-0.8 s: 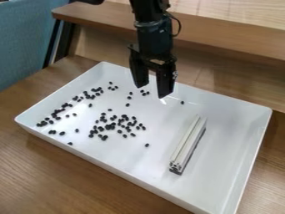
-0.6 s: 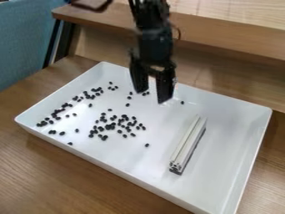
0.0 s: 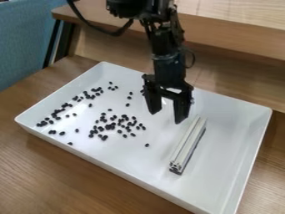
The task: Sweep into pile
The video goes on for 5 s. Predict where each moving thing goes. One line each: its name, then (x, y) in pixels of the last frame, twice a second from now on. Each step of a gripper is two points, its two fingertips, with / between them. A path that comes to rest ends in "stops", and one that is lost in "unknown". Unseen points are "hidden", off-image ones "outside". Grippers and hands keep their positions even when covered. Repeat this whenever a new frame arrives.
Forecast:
silver aluminium bar: (188, 144) (188, 144) (189, 145) (189, 145) (181, 142) (160, 134) (133, 125) (107, 117) (90, 111) (87, 110) (86, 109)
black beans: (98, 116) (98, 116) (98, 116) (98, 116) (98, 116) (98, 115) (94, 113) (85, 110) (78, 108) stops
black robot gripper: (155, 112)/(180, 122) (171, 121)/(198, 131) (176, 129)/(198, 138) (181, 138)/(198, 145) (176, 139)/(190, 146) (155, 132)/(168, 138) (127, 122)/(140, 128) (102, 113)/(114, 119) (85, 108)/(98, 113) (83, 106)/(94, 112) (82, 106)/(94, 112)

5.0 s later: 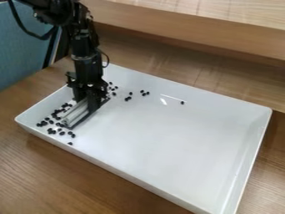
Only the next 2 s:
silver aluminium bar: (86, 109) (79, 107) (80, 107) (84, 106) (86, 106)
black robot gripper: (82, 106)/(94, 112) (75, 103)/(88, 109) (76, 101)/(95, 110) (86, 94)/(109, 103) (94, 75)/(118, 83)

